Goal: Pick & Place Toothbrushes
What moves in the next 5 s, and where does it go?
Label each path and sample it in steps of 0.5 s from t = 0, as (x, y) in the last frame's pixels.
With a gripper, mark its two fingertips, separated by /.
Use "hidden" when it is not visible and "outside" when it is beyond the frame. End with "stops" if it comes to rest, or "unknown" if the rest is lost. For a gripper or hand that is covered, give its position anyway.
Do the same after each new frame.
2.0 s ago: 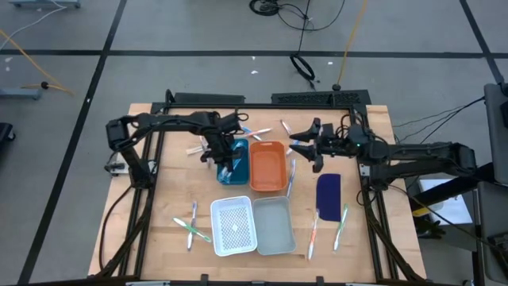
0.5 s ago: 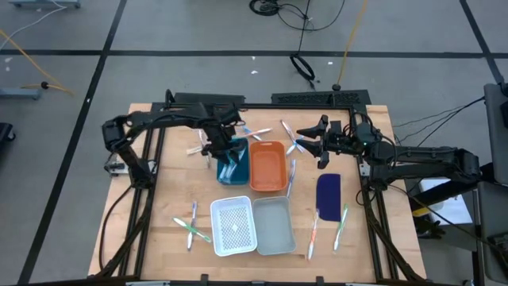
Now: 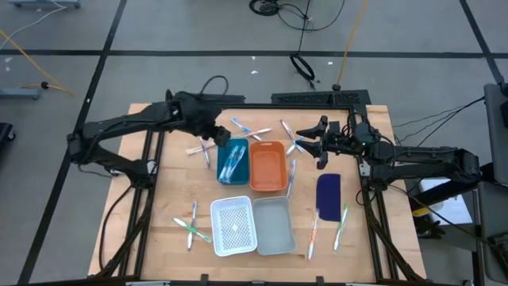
robot's left gripper: (226, 132)/(231, 135) (213, 129)/(216, 131) (202, 127)/(205, 130) stops
robot's right gripper: (295, 140)/(296, 132) (288, 131)/(291, 124) (293, 123)/(300, 119) (298, 161)/(303, 159) (294, 170)/(301, 167) (293, 169)/(300, 167) (292, 165)/(299, 164) (292, 169)/(299, 168) (295, 168)/(302, 167) (300, 167)/(307, 165) (298, 175)/(306, 175)

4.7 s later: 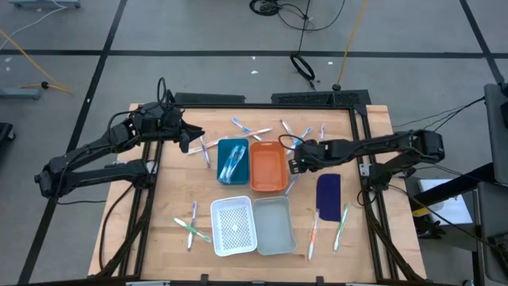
blue wrapped toothbrush: (295, 178) (296, 177) (297, 177) (301, 175) (302, 166) (294, 150) (282, 130) (269, 130) (260, 131) (258, 134) (258, 136)
robot's left gripper: (203, 128)/(205, 131) (204, 126)/(206, 129) (204, 125)/(206, 129) (204, 125)/(206, 128) (204, 126)/(206, 129) (208, 132)/(209, 135) (223, 133)/(223, 136) (241, 133)/(240, 138) (259, 134)/(259, 141) (267, 134)/(268, 140) (267, 143)/(267, 144)
robot's right gripper: (299, 168)/(306, 167) (298, 174)/(306, 175) (296, 174)/(303, 175) (303, 170)/(304, 170) (303, 160)/(304, 160) (291, 134)/(291, 134) (280, 121)/(280, 121) (267, 120)/(267, 120) (258, 123)/(258, 123) stops

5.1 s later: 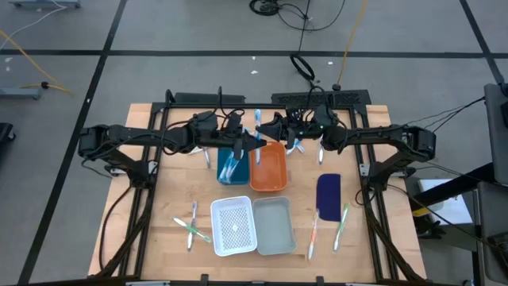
blue wrapped toothbrush: (258, 137) (241, 139) (227, 145) (227, 159) (229, 163) stops
robot's left gripper: (267, 144)/(267, 144) (251, 139)/(251, 139) (233, 151)/(233, 151) (232, 166)/(232, 166) (232, 171)/(233, 171) (232, 168)/(232, 168) (233, 164)/(235, 164) (231, 165)/(237, 162) (227, 153)/(233, 150) (226, 144)/(229, 145) (220, 130)/(220, 130)
robot's right gripper: (257, 125)/(256, 124) (260, 139)/(258, 136) (261, 139)/(260, 137) (275, 135)/(275, 135) (285, 138)/(285, 138) (286, 138)/(286, 138) (286, 138)/(286, 138) (286, 138)/(286, 138) (286, 138)/(286, 138) (286, 137)/(286, 137) (286, 132)/(286, 132)

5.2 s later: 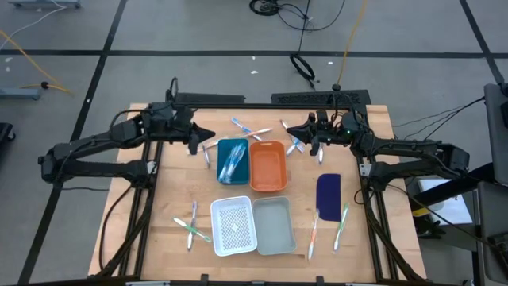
robot's left gripper: (216, 133)/(216, 133) (201, 135)/(201, 135) (197, 141)/(197, 141) (199, 142)/(199, 142) (199, 143)/(199, 143) (199, 143)/(199, 143) (199, 143)/(199, 143) (199, 143)/(199, 144) (199, 145)/(199, 146) stops
robot's right gripper: (286, 129)/(286, 129) (289, 122)/(289, 122) (294, 116)/(294, 116) (309, 122)/(309, 122) (306, 130)/(311, 129) (301, 131)/(311, 132) (301, 133)/(309, 136) (301, 135)/(309, 138) (301, 135)/(308, 138) (302, 130)/(305, 131) (301, 129)/(301, 129)

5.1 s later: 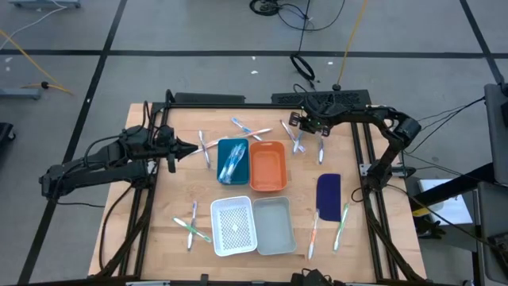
blue wrapped toothbrush: (299, 138) (298, 139) (296, 130) (290, 122) (270, 121) (255, 130) (241, 137) (234, 136) stops
robot's left gripper: (199, 147)/(199, 148) (199, 147)/(199, 148) (199, 147)/(199, 148) (199, 142)/(199, 143) (215, 136)/(214, 144) (229, 137)/(228, 143) (235, 138)/(233, 145) (243, 142)/(243, 149) (243, 145)/(243, 145) stops
robot's right gripper: (301, 129)/(301, 129) (300, 130)/(300, 130) (301, 116)/(301, 116) (288, 110)/(288, 110) (269, 108)/(269, 108) (251, 119)/(251, 119) (236, 127)/(236, 127) (230, 124)/(230, 124) (230, 124)/(230, 124) (230, 128)/(230, 128) (235, 124)/(234, 123)

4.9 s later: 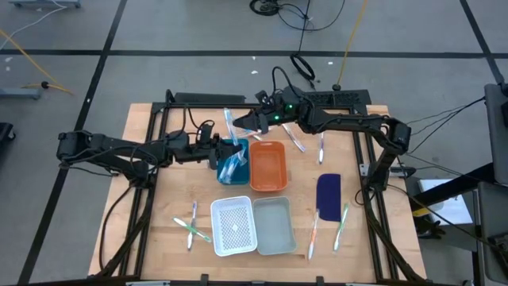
blue wrapped toothbrush: (234, 137) (230, 143) (222, 154) (222, 161) (226, 163) stops
robot's left gripper: (243, 146)/(243, 147) (237, 148)/(237, 149) (225, 168)/(226, 168) (224, 178)/(225, 178) (224, 173)/(225, 172) (225, 167)/(226, 166) (225, 170)/(227, 169) (223, 169)/(229, 168) (217, 149)/(224, 147) (213, 127)/(215, 128) (214, 119)/(214, 119)
robot's right gripper: (234, 124)/(233, 122) (240, 122)/(240, 120) (271, 115)/(271, 112) (281, 118)/(281, 115) (285, 121)/(284, 117) (285, 121)/(284, 118) (285, 121)/(284, 118) (285, 121)/(284, 117) (284, 121)/(284, 117) (284, 119)/(284, 115) (281, 116)/(282, 112)

